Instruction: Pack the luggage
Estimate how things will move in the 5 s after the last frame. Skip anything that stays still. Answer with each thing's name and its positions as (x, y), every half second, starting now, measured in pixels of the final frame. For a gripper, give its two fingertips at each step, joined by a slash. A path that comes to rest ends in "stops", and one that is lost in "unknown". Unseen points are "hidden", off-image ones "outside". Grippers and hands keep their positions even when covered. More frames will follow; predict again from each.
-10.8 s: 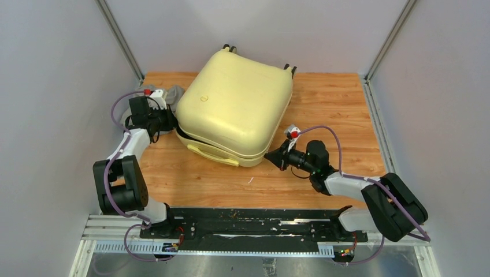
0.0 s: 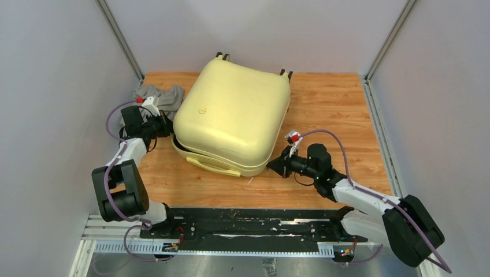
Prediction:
pale yellow hard-shell suitcase: (232, 116) (233, 116) (234, 115) (235, 114) (237, 114) (238, 113) (239, 113) (240, 112) (241, 111) stops
robot's right gripper: (266, 164)/(266, 164) (255, 177)/(256, 176) (278, 164)/(286, 164) (270, 139)/(277, 140) (276, 138)/(286, 138) (269, 146)/(276, 139) (267, 146)/(268, 141) (268, 150)/(269, 147) (268, 150)/(268, 150) (264, 162)/(264, 162) (262, 164)/(262, 164)

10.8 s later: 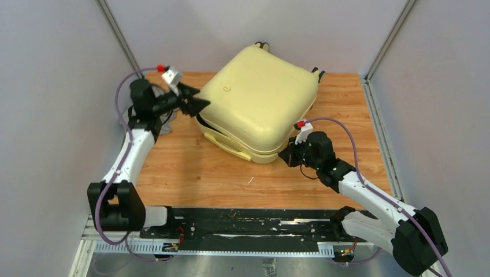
pale yellow hard-shell suitcase: (257, 103) (257, 103) (257, 103) (257, 103) (257, 103) (257, 103) (252, 104) (238, 108) (225, 111) stops
robot's left gripper: (201, 93)/(210, 103) (206, 142)/(207, 162) (218, 146)/(214, 160) (216, 140)/(215, 152) (222, 139)/(219, 154) (220, 141)/(218, 152) (220, 146)/(220, 147) (213, 164)/(213, 164) (214, 167)/(215, 168) stops
robot's right gripper: (280, 153)/(280, 153) (281, 152)/(281, 152) (281, 149)/(281, 149) (281, 152)/(281, 152) (281, 154)/(281, 154) (281, 154)/(281, 154) (280, 155)/(280, 155) (271, 149)/(271, 149) (272, 149)/(272, 149) (266, 164)/(269, 162) (274, 155)/(286, 148)

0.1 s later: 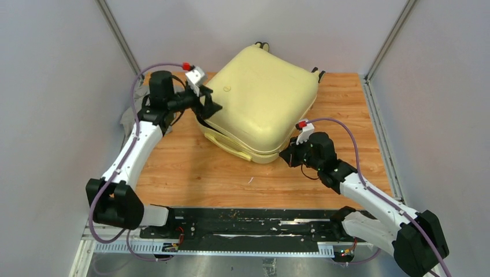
pale yellow hard-shell suitcase: (257, 103) (257, 103) (257, 103) (257, 103) (257, 103) (257, 103) (248, 105) (234, 108) (222, 112) stops
robot's left gripper: (210, 93)/(221, 106) (207, 146)/(206, 164) (218, 143)/(215, 157) (216, 140)/(215, 154) (223, 139)/(219, 154) (220, 141)/(219, 148) (218, 150)/(218, 151) (214, 167)/(214, 168) stops
robot's right gripper: (281, 152)/(281, 152) (281, 152)/(281, 152) (281, 150)/(281, 150) (281, 154)/(281, 154) (281, 154)/(281, 154) (281, 154)/(281, 154) (278, 155)/(278, 155) (272, 148)/(272, 148) (266, 158)/(266, 158) (276, 153)/(286, 148) (273, 155)/(284, 147)

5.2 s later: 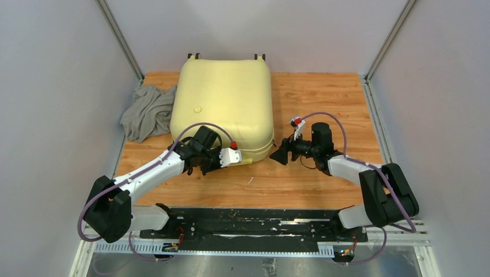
robot's left gripper: (216, 166)/(216, 167) (214, 167)/(214, 167) (213, 168)/(213, 168) (210, 170)/(210, 171) (205, 143)/(211, 167) (171, 125)/(179, 148) (171, 120)/(180, 142) (168, 120)/(184, 139) (136, 121)/(158, 129) (143, 136)/(163, 140) (147, 137)/(165, 140)
robot's right gripper: (270, 155)/(279, 147) (269, 146)/(271, 144) (270, 147)/(270, 147) (266, 152)/(266, 152) (264, 152)/(264, 152) (264, 152)/(264, 152) (266, 156)/(267, 155) (261, 162)/(266, 157) (264, 155)/(264, 155) (264, 161)/(270, 155) (263, 158)/(267, 154)

